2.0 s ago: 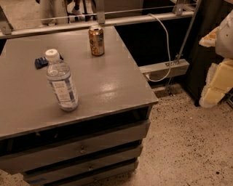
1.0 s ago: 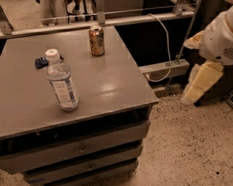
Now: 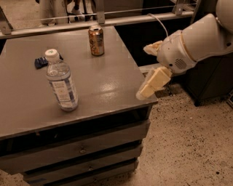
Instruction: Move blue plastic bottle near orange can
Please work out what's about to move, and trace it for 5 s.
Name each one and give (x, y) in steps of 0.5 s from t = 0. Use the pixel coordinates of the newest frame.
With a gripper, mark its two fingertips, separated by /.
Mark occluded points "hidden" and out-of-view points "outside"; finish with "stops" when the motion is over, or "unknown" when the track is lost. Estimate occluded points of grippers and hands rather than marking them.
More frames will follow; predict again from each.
clear plastic bottle with blue label: (62, 82) (62, 82) (62, 82) (62, 82) (62, 82) (62, 82) (62, 82) (62, 82) (60, 80) (59, 79) (57, 81)
robot gripper with yellow fingers: (139, 96)/(145, 49) (136, 96)/(143, 48) (116, 90)/(129, 43) (94, 84)/(111, 41) (78, 84)/(96, 46) (64, 86)/(84, 50) (54, 90)/(74, 56) (48, 92)/(68, 59) (46, 86)/(61, 63) (45, 83)/(57, 66) (43, 84)/(55, 67)

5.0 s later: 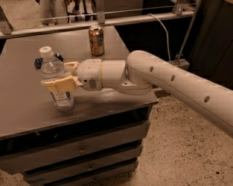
clear plastic bottle with blue label: (57, 81) (66, 78) (89, 67) (111, 54) (116, 48) (128, 36) (127, 27) (120, 23) (116, 25) (115, 29) (114, 32)
robot gripper with yellow fingers: (43, 84)/(55, 67) (52, 81)/(65, 65) (76, 70)/(88, 55) (99, 58)/(110, 43) (104, 52)/(116, 37) (117, 38)/(128, 26) (118, 29)/(128, 18) (111, 25)/(121, 14) (108, 26)/(117, 16) (107, 30)/(116, 20) (106, 32)/(114, 23)

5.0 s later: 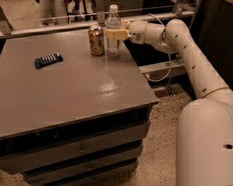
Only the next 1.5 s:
robot gripper with yellow fingers: (106, 32)/(114, 23) (104, 34)/(113, 24) (107, 40)/(116, 24) (109, 45)/(119, 23)

